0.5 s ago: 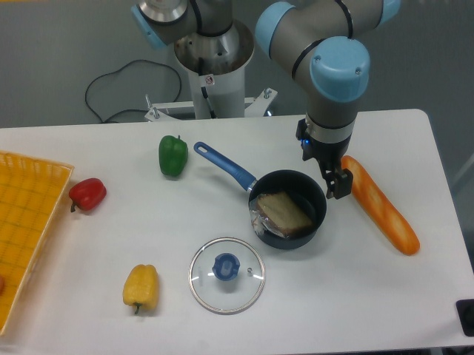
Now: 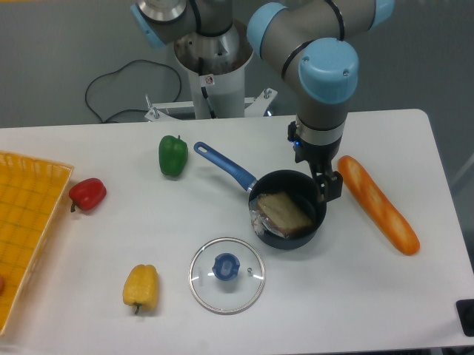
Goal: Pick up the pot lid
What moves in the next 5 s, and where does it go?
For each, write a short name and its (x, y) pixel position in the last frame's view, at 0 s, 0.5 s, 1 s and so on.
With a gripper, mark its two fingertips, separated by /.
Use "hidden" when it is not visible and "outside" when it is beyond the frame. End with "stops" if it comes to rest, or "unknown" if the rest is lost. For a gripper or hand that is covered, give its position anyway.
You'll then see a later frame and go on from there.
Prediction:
gripper: (319, 197)/(297, 164) (306, 204)/(285, 171) (290, 209)/(259, 181) (269, 222)/(230, 202) (258, 235)/(217, 224) (244, 246)/(203, 236) (239, 256)/(199, 246) (242, 267)/(202, 259) (245, 272)/(205, 264) (247, 278)/(208, 270) (248, 279)/(209, 271)

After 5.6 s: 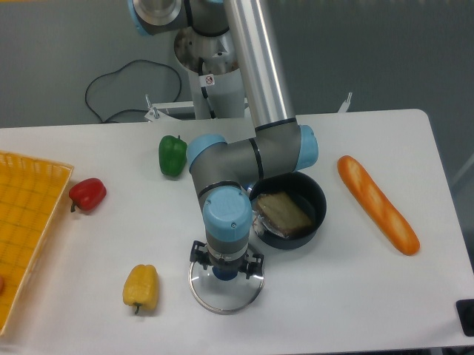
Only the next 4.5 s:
glass pot lid with blue knob: (227, 275) (227, 275) (227, 275) (227, 275) (226, 275) (227, 274) (224, 266) (206, 267) (177, 261) (168, 254)
gripper: (247, 277)/(208, 270) (248, 277)/(209, 269) (248, 277)/(209, 270) (242, 278)/(209, 271) (239, 278)/(212, 272) (237, 278)/(216, 273) (233, 268)/(213, 260) (214, 270)/(194, 260) (178, 264)/(159, 253) (172, 260)/(156, 247)

